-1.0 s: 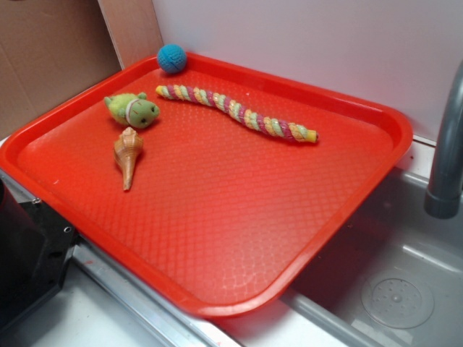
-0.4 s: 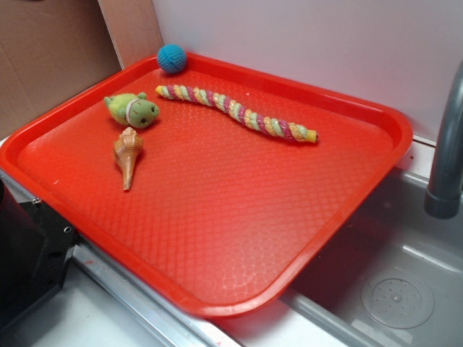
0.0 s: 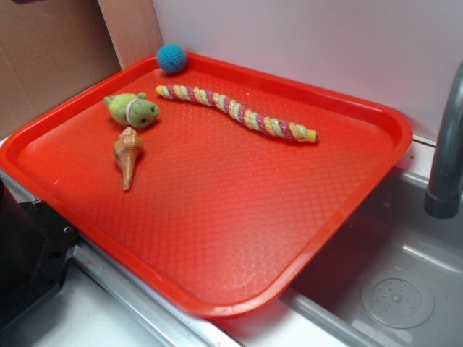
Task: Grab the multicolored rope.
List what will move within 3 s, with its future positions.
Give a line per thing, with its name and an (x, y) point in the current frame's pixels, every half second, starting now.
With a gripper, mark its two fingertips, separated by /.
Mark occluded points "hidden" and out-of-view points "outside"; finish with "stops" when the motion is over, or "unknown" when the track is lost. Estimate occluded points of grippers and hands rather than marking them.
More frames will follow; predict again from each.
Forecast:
multicolored rope: (234, 109) (234, 109) (234, 109) (235, 108) (238, 107) (237, 104) (228, 96)
robot's right gripper: (51, 2)/outside (136, 33)/(191, 7) (196, 83)/(242, 59) (219, 120)/(261, 100) (233, 118)/(261, 105) (228, 118)/(247, 111) (205, 82)/(228, 79)

